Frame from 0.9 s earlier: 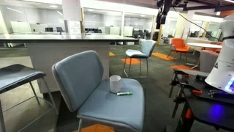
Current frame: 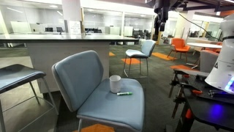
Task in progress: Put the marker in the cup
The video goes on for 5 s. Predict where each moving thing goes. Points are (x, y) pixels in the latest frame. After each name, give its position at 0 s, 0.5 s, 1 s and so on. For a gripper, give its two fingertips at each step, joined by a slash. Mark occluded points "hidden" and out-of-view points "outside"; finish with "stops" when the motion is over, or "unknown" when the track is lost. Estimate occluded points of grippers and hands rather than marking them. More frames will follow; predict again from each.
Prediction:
green and white marker: (125, 94) (125, 94) (125, 94) (125, 94) (125, 94) (125, 94) (125, 95) (125, 93) (127, 87) (128, 80) (126, 76)
gripper: (156, 35)/(161, 32) (144, 52)/(149, 53) (139, 67)/(143, 72) (133, 79)/(136, 84) (129, 86)/(132, 92) (128, 89)/(130, 96) (129, 93)/(130, 97) (129, 95)/(129, 96) (131, 92)/(131, 93) (133, 80)/(133, 82) (131, 74)/(132, 75)

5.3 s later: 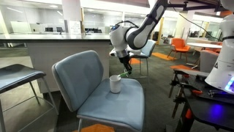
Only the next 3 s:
green and white marker: (124, 74) (121, 76) (119, 77) hidden hidden hidden hidden
gripper: (129, 72)/(130, 74) (125, 73)/(126, 74) (122, 73)/(124, 75) (118, 70)/(124, 75) (120, 66)/(123, 72) (118, 62)/(119, 67) (117, 63)/(118, 67)

